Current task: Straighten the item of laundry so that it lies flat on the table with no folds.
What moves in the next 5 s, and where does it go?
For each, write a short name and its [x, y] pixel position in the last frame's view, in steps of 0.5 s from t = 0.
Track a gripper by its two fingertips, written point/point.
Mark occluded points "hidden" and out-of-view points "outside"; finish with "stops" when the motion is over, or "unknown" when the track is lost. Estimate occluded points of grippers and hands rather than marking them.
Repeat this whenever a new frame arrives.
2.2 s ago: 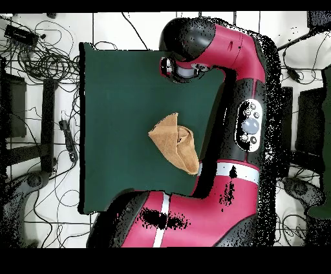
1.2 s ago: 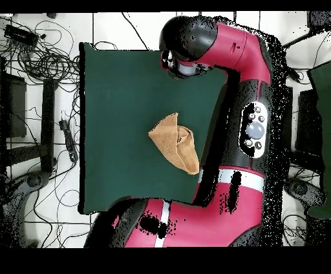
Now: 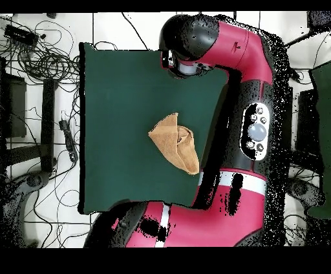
gripper: [174, 66]/[187, 67] [175, 67]/[187, 68] [177, 62]/[189, 63] [177, 63]/[189, 64] [177, 62]/[189, 63] [179, 56]/[191, 57] [178, 55]/[190, 56] [179, 56]/[191, 58] [181, 64]/[193, 66] [182, 70]/[195, 72] [182, 77]/[195, 79]

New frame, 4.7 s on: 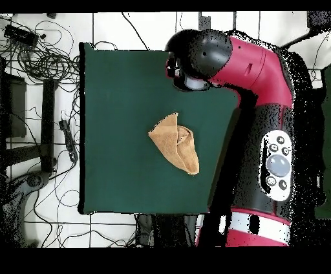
gripper: [182, 72]/[195, 74] [182, 81]/[195, 84] [192, 95]/[205, 97] [198, 98]/[211, 101] [197, 101]/[210, 103] [198, 106]/[211, 108] [199, 108]/[211, 110] [199, 108]/[211, 111] [194, 108]/[207, 110] [185, 107]/[198, 109] [185, 107]/[198, 109]

